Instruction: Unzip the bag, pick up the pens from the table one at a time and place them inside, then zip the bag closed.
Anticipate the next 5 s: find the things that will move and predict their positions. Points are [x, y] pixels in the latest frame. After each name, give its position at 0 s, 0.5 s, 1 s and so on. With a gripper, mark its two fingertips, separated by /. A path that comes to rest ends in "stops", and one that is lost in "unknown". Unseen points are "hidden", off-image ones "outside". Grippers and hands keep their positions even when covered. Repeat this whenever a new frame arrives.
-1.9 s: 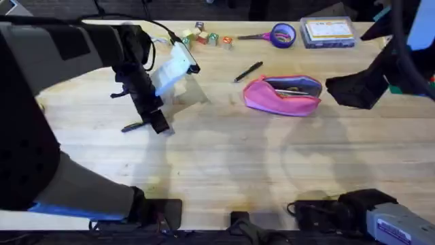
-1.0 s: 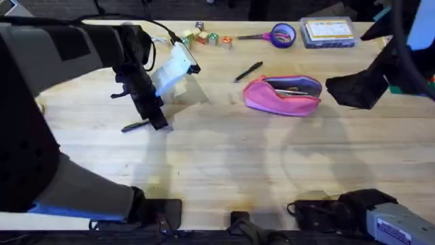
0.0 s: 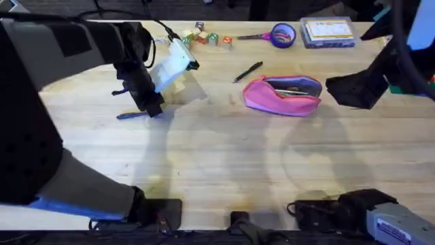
dark pen with orange trim: [135, 114] [163, 80] [220, 36] [275, 45] [294, 58] [304, 71] [302, 82] [298, 91] [295, 95] stops
robot's left gripper: [156, 111]/[156, 111] [174, 75]/[174, 75] [243, 34]/[243, 34] [301, 41]/[301, 41] [334, 50]/[334, 50] [331, 63]/[331, 64] [329, 75]/[329, 76] [304, 90]/[304, 90] [294, 93]/[294, 93] [286, 79]/[298, 105] [285, 75]/[298, 102]
robot's right gripper: [327, 77]/[360, 37] [327, 80]/[360, 40] [342, 88]/[384, 47] [349, 95]/[395, 54] [349, 99]/[394, 58] [369, 114]/[426, 70] [374, 117]/[433, 72] stops

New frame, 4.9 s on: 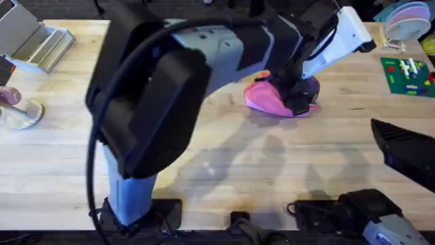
robot's left gripper: [286, 78]/[298, 104] [277, 54]/[294, 84] [251, 48]/[269, 76] [245, 42]/[263, 70] [234, 22]/[256, 45] [236, 37]/[255, 54] [237, 44]/[258, 55] [240, 48]/[262, 58] [245, 61]/[265, 72] [244, 62]/[262, 73] [251, 68]/[258, 72]

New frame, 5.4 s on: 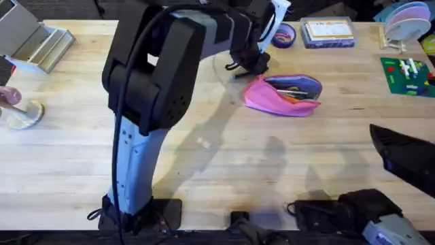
black pen: [251, 72] [248, 69] [253, 62] [263, 55] [272, 55] [275, 56] [277, 57] [279, 58] [313, 64] [322, 76] [301, 85]
robot's left gripper: [256, 70]/[256, 70] [252, 67]/[252, 67] [259, 57]/[259, 57] [273, 51]/[273, 51] [283, 54]/[284, 55] [295, 44]/[295, 44] [298, 38]/[298, 38] [288, 54]/[288, 54] [322, 60]/[323, 60] [328, 72]/[329, 73] [303, 90]/[303, 90]

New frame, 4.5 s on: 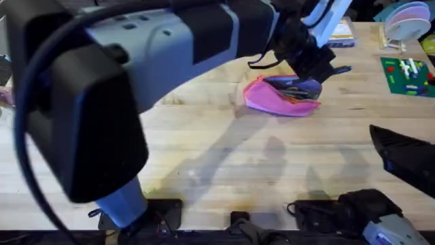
black pen: [322, 76] [301, 85] [289, 93] stops
robot's left gripper: [328, 72]/[329, 73] [303, 90]/[303, 90] [285, 85]/[288, 89] [280, 75]/[295, 100] [279, 57]/[294, 87] [257, 38]/[275, 68] [232, 47]/[247, 80] [206, 55]/[221, 86] [204, 49]/[219, 80] [220, 59]/[225, 91] [223, 69]/[226, 98]
robot's right gripper: [372, 123]/[429, 79] [372, 123]/[430, 79] [372, 123]/[430, 79] [372, 123]/[430, 79] [372, 123]/[430, 79] [372, 123]/[430, 79] [372, 123]/[430, 78] [372, 123]/[429, 79] [366, 126]/[417, 81] [364, 111]/[416, 74] [357, 116]/[400, 78]

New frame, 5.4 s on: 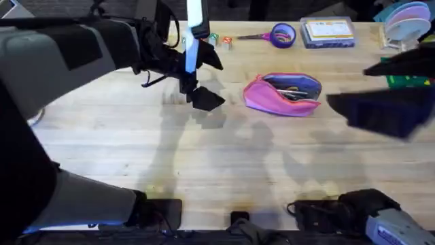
robot's left gripper: [224, 69]/[227, 98] [224, 69]/[227, 98] [224, 69]/[227, 98] [224, 69]/[227, 98] [224, 69]/[227, 98] [224, 69]/[227, 98] [224, 69]/[227, 98] [224, 69]/[227, 98] [224, 69]/[227, 98] [224, 68]/[227, 98] [233, 71]/[234, 99]
robot's right gripper: [330, 91]/[366, 68] [293, 66]/[323, 57] [259, 57]/[287, 45] [253, 63]/[279, 52] [250, 74]/[274, 65] [247, 78]/[271, 69] [246, 78]/[264, 71] [255, 75]/[256, 75] [256, 74]/[256, 74] [259, 66]/[259, 66] [260, 65]/[260, 65]

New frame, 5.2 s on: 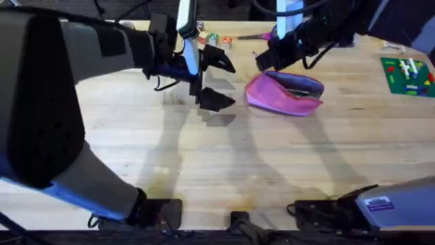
robot's left gripper: [236, 71]/[236, 99] [237, 68]/[237, 96] [246, 71]/[247, 99] [253, 76]/[253, 103] [258, 70]/[259, 97] [263, 72]/[267, 97] [264, 76]/[267, 96] [265, 85]/[265, 85] stops
robot's right gripper: [260, 65]/[260, 65] [260, 65]/[260, 65] [260, 65]/[260, 65] [260, 65]/[260, 65] [260, 65]/[260, 65] [260, 64]/[260, 64] [260, 64]/[260, 64] [261, 65]/[261, 65] [283, 68]/[283, 68] [313, 68]/[313, 68] [335, 68]/[335, 68]

